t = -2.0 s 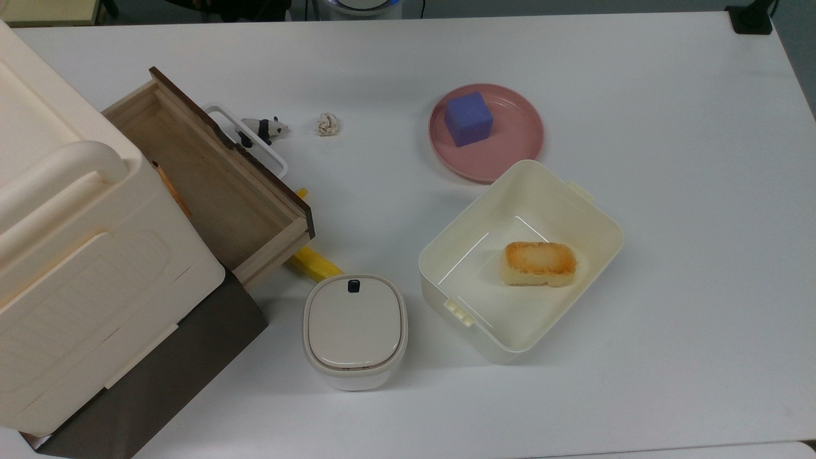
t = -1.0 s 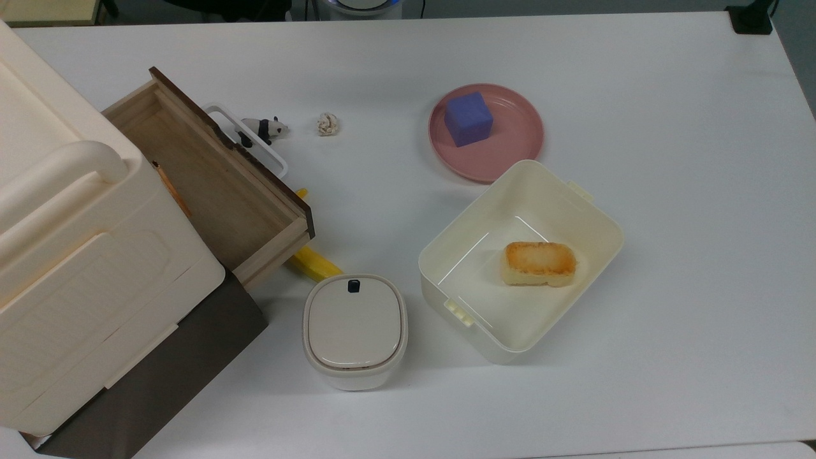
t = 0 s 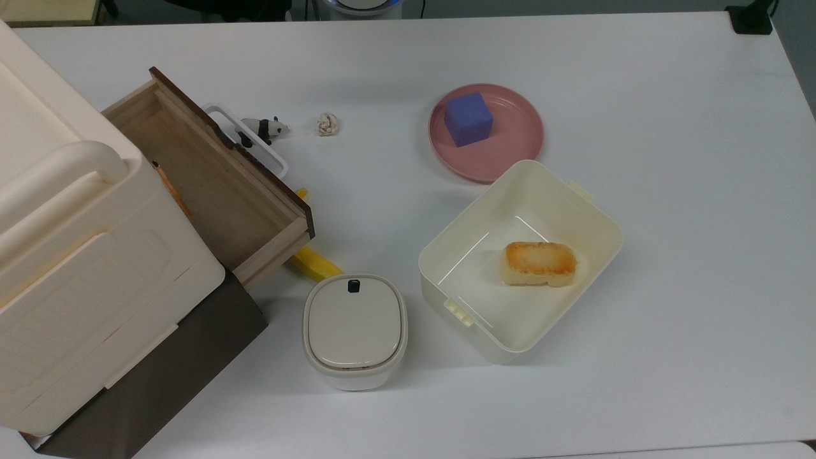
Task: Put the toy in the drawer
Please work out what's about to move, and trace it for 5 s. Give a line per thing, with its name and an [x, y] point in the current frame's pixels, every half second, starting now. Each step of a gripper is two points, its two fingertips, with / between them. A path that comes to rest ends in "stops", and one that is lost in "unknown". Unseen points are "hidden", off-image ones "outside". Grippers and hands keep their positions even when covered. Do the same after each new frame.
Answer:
robot gripper: outside outside [243, 48]/[310, 48] [241, 82]/[303, 80] [241, 103]/[299, 103] [239, 120]/[295, 124] [237, 126]/[293, 131] [241, 130]/[287, 136] [246, 132]/[278, 139] stops

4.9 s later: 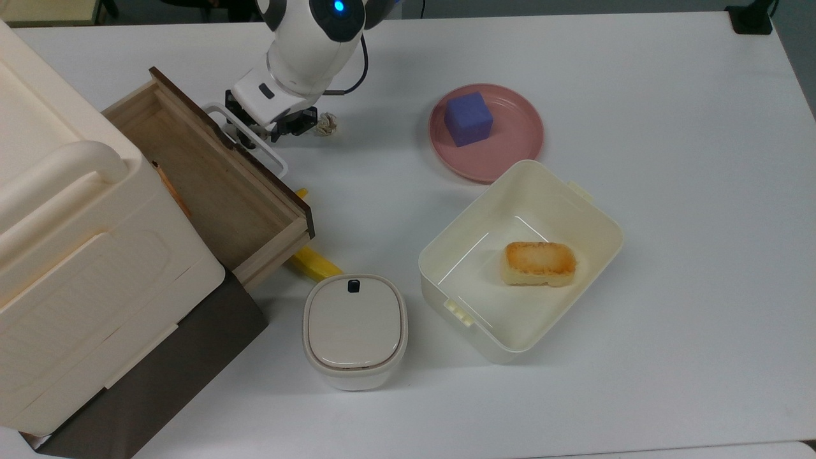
toy panda: [260, 131] [259, 129] [312, 99] [284, 78] [207, 75] [177, 116] hidden hidden hidden hidden hidden
robot gripper: [246, 131]/[274, 140] [251, 125]/[284, 135] [306, 96]/[341, 105] [272, 73]/[309, 84] [190, 63]/[227, 79] [155, 95]/[190, 113] [130, 101]/[179, 127] [129, 73]/[191, 103] [172, 17]/[235, 40] outside outside

